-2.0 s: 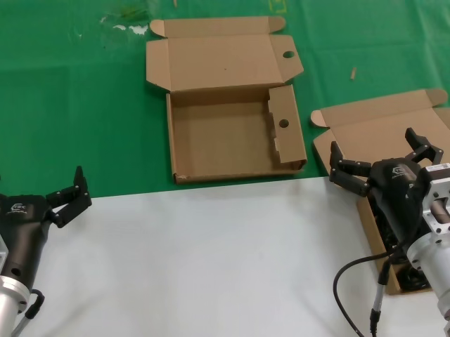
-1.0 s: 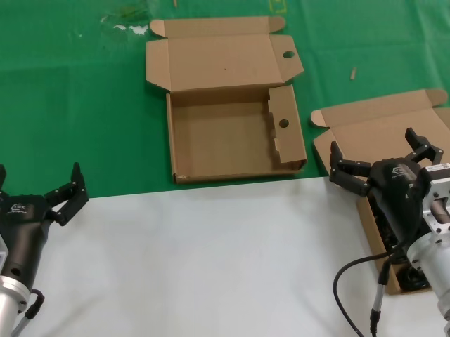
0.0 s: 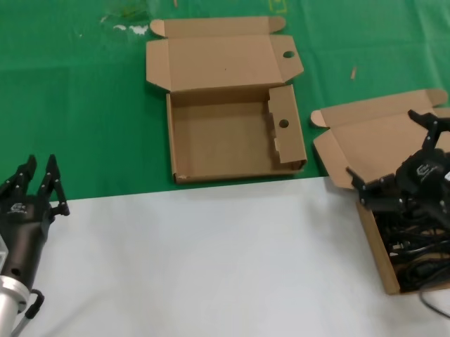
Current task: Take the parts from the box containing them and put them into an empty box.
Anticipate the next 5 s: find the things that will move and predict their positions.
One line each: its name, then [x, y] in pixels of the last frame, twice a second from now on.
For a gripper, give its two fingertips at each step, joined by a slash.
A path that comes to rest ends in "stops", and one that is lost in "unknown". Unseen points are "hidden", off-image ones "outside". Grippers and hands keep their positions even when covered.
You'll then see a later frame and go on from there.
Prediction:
bundled black power cord: [433, 210] [433, 210] [433, 210] [433, 210] [433, 210] [433, 209] [426, 198] [397, 162] [322, 127] [246, 115] [221, 119]
robot's left gripper: [28, 158]/[52, 157] [36, 157]/[44, 156] stops
robot's right gripper: [348, 173]/[407, 118] [377, 223]/[394, 146] [438, 254]/[417, 179] outside/[423, 183] [438, 237]/[416, 187] [423, 229]/[411, 201] [419, 213]/[413, 200] [404, 183]/[399, 170] [301, 127]/[298, 113] [224, 125]/[221, 112] [202, 125]/[200, 113]

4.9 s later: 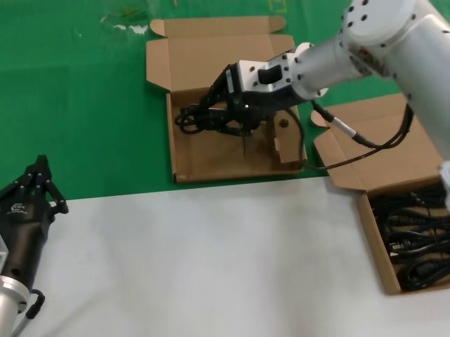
robot's left gripper: [38, 156]/[43, 156] [38, 156]/[43, 156] [38, 156]/[43, 156] [37, 157]/[43, 156] [31, 157]/[49, 157] [16, 160]/[62, 160] [4, 165]/[71, 164] outside/[76, 167] stops
robot's right gripper: [203, 125]/[201, 113] [207, 128]/[205, 114] [205, 129]/[203, 95] [210, 143]/[215, 86] [203, 145]/[222, 77] [207, 138]/[244, 77] [230, 133]/[282, 84] [271, 134]/[334, 102] [324, 145]/[394, 130] [331, 147]/[401, 134] [331, 147]/[401, 134]

